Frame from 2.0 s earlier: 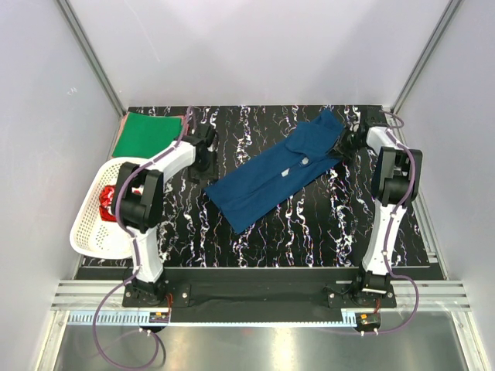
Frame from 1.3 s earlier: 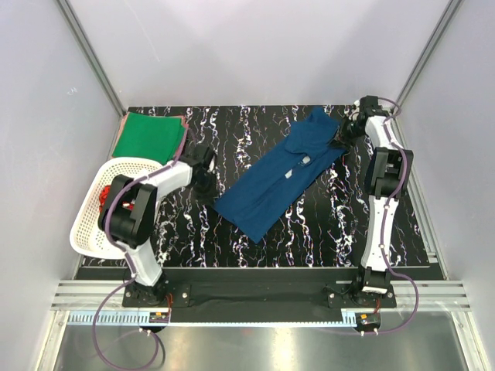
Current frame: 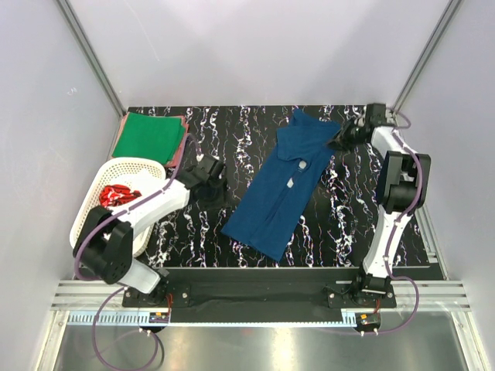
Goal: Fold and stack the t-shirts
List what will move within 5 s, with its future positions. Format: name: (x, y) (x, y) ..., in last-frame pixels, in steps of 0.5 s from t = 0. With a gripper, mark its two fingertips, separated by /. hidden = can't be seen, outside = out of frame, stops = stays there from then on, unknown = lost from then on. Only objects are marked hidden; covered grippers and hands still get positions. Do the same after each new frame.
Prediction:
robot's left gripper: (217, 209)/(230, 207) (223, 222)/(226, 222) (237, 231)/(237, 231) (239, 239)/(248, 237) (254, 198)/(266, 198) (275, 222)/(286, 225) (272, 230)/(281, 232) (271, 239)/(279, 241) (272, 242)/(272, 242) (264, 249)/(270, 249) (254, 214)/(263, 214)
robot's right gripper: (326, 145)/(327, 146) (317, 159)/(319, 161) (319, 145)/(321, 148) (314, 138)/(321, 145) (320, 161)/(332, 171) (305, 219)/(316, 227) (304, 239)/(312, 245) (305, 247)/(308, 249) (310, 248)/(310, 248) (311, 246)/(311, 246) (300, 234)/(300, 234)

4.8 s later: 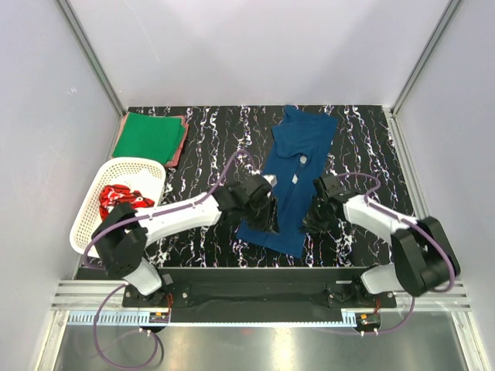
dark blue t-shirt: (291, 182) (291, 183) (292, 185) (294, 190) stops
robot's left gripper: (269, 230)/(277, 231) (233, 225)/(243, 225) (246, 240)/(246, 240) (249, 248)/(249, 248) (247, 251)/(247, 251) (242, 242)/(254, 242) (251, 242)/(251, 242) (253, 242)/(253, 242) (254, 244)/(254, 244) (255, 245)/(255, 245) (239, 239)/(249, 238)
robot's right gripper: (300, 231)/(300, 231) (302, 235)/(302, 235) (308, 241)/(309, 242) (290, 156)/(290, 156) (286, 127)/(286, 127) (283, 123)/(283, 123) (281, 124)/(281, 124) (283, 119)/(283, 119) (285, 118)/(285, 118) (285, 114)/(285, 114) (285, 111)/(286, 112)

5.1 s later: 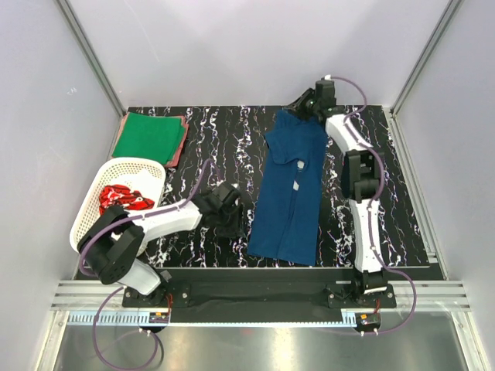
robot's left gripper: (236, 235)/(246, 235) (239, 233)/(250, 233) (242, 243)/(253, 243) (243, 244)/(250, 244) (243, 244)/(251, 244) (243, 247)/(252, 246) (249, 249)/(254, 248) (247, 255)/(254, 254) (251, 254)/(251, 254) (248, 261)/(248, 261) (251, 256)/(251, 256)
robot's right gripper: (287, 109)/(288, 111) (303, 184)/(314, 191) (308, 240)/(326, 249) (307, 254)/(318, 261) (310, 260)/(310, 260) (313, 260)/(313, 260) (316, 260)/(316, 260) stops

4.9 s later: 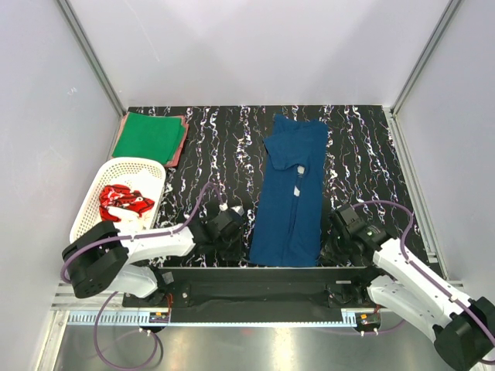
dark blue t-shirt: (292, 192) (293, 183) (293, 175) (294, 169) (295, 165) stops
robot's left gripper: (249, 259)/(249, 259) (255, 231)/(255, 231) (260, 198)/(260, 198) (264, 174)/(264, 174) (269, 158)/(269, 158) (267, 159)/(267, 158) (263, 154)/(267, 153) (274, 168)/(274, 168) (273, 170)/(274, 170) (274, 167)/(275, 167) (275, 158)/(276, 158)
robot's right gripper: (318, 260)/(318, 260) (318, 239)/(318, 239) (320, 210)/(320, 210) (323, 186)/(323, 186) (327, 175)/(327, 175) (323, 172)/(323, 172) (325, 166)/(327, 167) (317, 179)/(317, 179) (316, 179)/(316, 179) (319, 168)/(319, 168) (322, 168)/(322, 168)

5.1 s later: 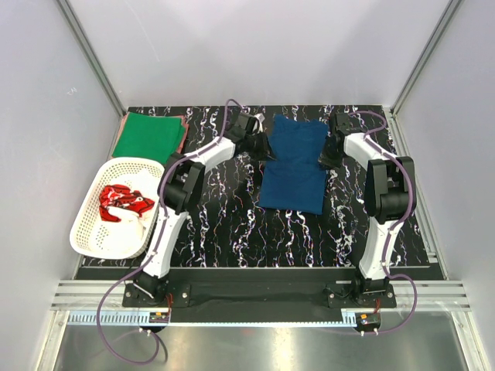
dark blue t-shirt: (295, 165) (295, 165) (295, 165) (295, 165) (295, 165) (295, 165) (295, 165) (295, 165) (295, 165) (292, 166) (285, 174)
robot's left gripper: (273, 158)/(275, 157) (267, 149)/(270, 148) (276, 162)/(279, 162) (267, 156)/(272, 155) (249, 186)/(257, 185) (254, 198)/(259, 197) (258, 199)/(258, 199) (252, 199)/(260, 197) (256, 199)/(264, 197) (260, 200)/(260, 200) (244, 220)/(244, 220)
robot's right gripper: (322, 169)/(322, 169) (320, 165)/(323, 166) (320, 173)/(322, 173) (318, 169)/(330, 174) (311, 203)/(326, 212) (311, 210)/(319, 215) (312, 211)/(320, 216) (314, 210)/(323, 216) (314, 210)/(322, 215) (317, 214)/(317, 214) (306, 221)/(306, 221)

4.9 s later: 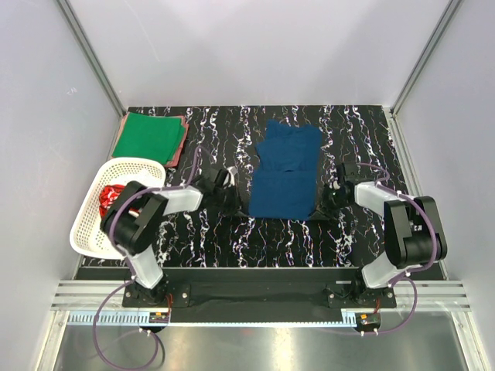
dark blue t-shirt: (286, 171) (279, 186) (277, 189) stops
robot's left gripper: (249, 214)/(249, 214) (234, 231)/(240, 229) (233, 200)/(241, 197) (240, 195)/(247, 192) (251, 187)/(251, 187) (237, 186)/(247, 183) (223, 207)/(236, 204) (234, 228)/(246, 225) (239, 232)/(251, 228) (240, 235)/(252, 230) (241, 236)/(251, 230)
robot's right gripper: (310, 217)/(310, 217) (303, 240)/(312, 245) (302, 206)/(312, 210) (303, 195)/(313, 200) (305, 199)/(315, 203) (306, 216)/(319, 224) (296, 232)/(309, 240) (300, 239)/(302, 240) (302, 240)/(305, 243) (296, 234)/(306, 243) (302, 241)/(302, 241)

